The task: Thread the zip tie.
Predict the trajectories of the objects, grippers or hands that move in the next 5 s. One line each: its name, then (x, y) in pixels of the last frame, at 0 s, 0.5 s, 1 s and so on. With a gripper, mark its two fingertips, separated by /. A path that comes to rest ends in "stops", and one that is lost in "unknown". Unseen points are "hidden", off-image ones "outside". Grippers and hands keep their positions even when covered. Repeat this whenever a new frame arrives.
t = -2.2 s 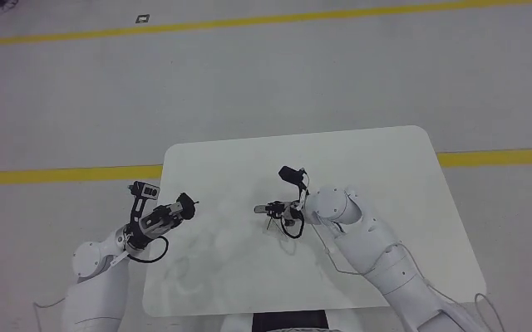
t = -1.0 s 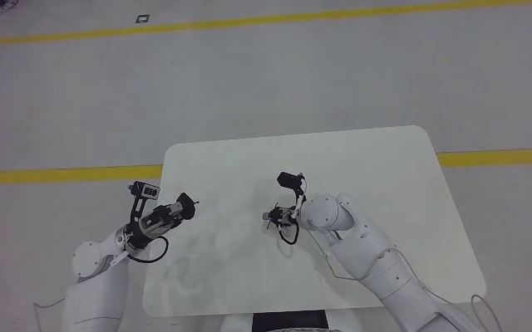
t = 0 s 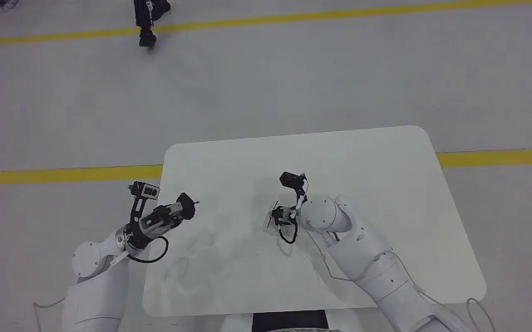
black zip tie: (272, 216) (271, 214) (272, 213) (278, 207) (269, 193) (262, 186) (255, 178) (244, 176) (240, 175) (236, 175) (234, 174)
black zip tie: (185, 207) (185, 207) (185, 207) (185, 207) (185, 207) (184, 203) (183, 199) (190, 200) (192, 200) stops
robot's left gripper: (202, 201)/(202, 201) (202, 201)/(202, 201) (202, 201)/(202, 201) (202, 201)/(202, 201) (202, 201)/(202, 201) (202, 201)/(202, 201) (200, 194)/(199, 194) (207, 195)/(207, 195) (215, 195)/(214, 195) stops
robot's right gripper: (278, 215)/(285, 217) (276, 216)/(282, 217) (278, 216)/(278, 216) (287, 211)/(287, 211) (274, 196)/(274, 197) (268, 194)/(268, 194) (260, 182)/(260, 182) (250, 179)/(251, 179) (246, 177)/(246, 177) (240, 178)/(240, 178) (240, 178)/(240, 178)

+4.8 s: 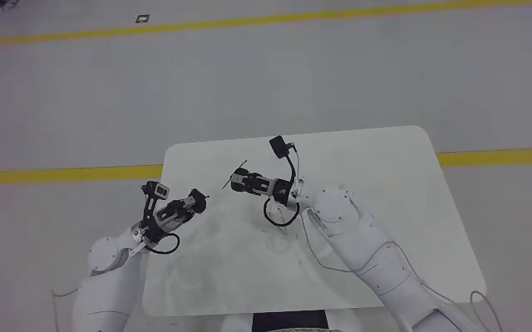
black zip tie: (234, 174) (234, 174) (234, 174) (234, 174) (234, 173) (234, 164) (233, 161) stops
black zip tie: (195, 201) (195, 201) (200, 186) (203, 180) stops
robot's left gripper: (213, 195)/(213, 195) (213, 195)/(213, 195) (216, 179)/(216, 179) (221, 172)/(221, 172) stops
robot's right gripper: (240, 178)/(240, 178) (240, 178)/(240, 178) (240, 178)/(240, 178) (240, 178)/(240, 178) (240, 178)/(240, 178) (240, 164)/(241, 164) (239, 163)/(239, 163) stops

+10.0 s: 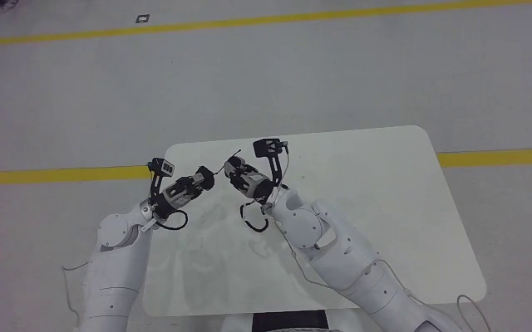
black zip tie: (228, 162) (228, 163) (226, 164) (224, 165) (223, 166) (222, 167) (220, 169) (219, 171) (219, 173) (219, 169) (218, 165)
robot's right gripper: (234, 165)/(235, 165) (235, 165)/(235, 165) (234, 166)/(235, 166) (231, 168)/(232, 168) (230, 168)/(231, 168) (229, 170)/(230, 170) (228, 172)/(228, 172) (227, 173)/(228, 173) (228, 175)/(229, 175) (225, 173)/(240, 171) (232, 175)/(271, 164)

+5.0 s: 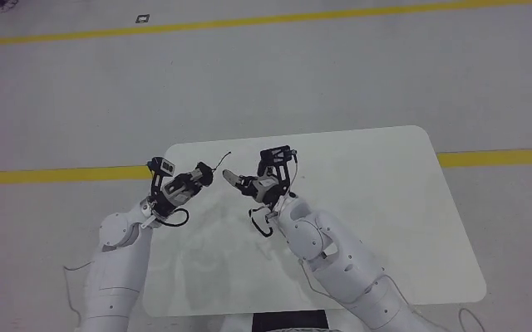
black zip tie: (218, 165) (206, 151) (199, 143) (199, 141) (199, 140) (198, 140) (198, 139) (198, 139) (198, 139) (199, 141) (205, 148)
black zip tie: (203, 174) (194, 164) (190, 157) stops
robot's left gripper: (219, 168)/(219, 168) (209, 159)/(209, 158) (205, 154)/(205, 154) stops
robot's right gripper: (232, 175)/(271, 164) (232, 169)/(273, 156) (223, 174)/(269, 148) (220, 170)/(268, 142) (212, 177)/(260, 144) (212, 170)/(255, 142) (213, 165)/(240, 147) (212, 164)/(233, 148) (211, 158)/(223, 149) (212, 156)/(219, 150) (216, 153)/(216, 152)

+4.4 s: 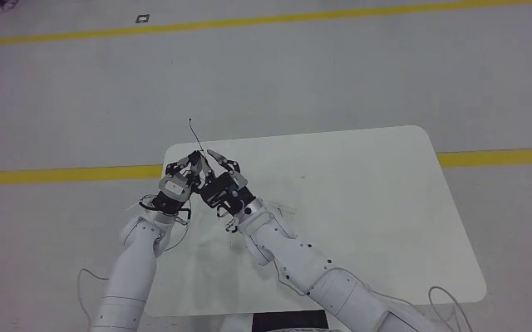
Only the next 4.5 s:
black zip tie: (198, 139) (203, 146) (209, 153) (212, 157) (214, 159) stops
robot's right gripper: (212, 156)/(220, 150) (215, 153)/(216, 152) (225, 157)/(226, 157) (232, 164)/(232, 163) (234, 168)/(234, 168) (245, 166)/(266, 154) (256, 169)/(301, 145) (277, 157)/(316, 142) (297, 149)/(329, 141) (297, 149)/(329, 141)

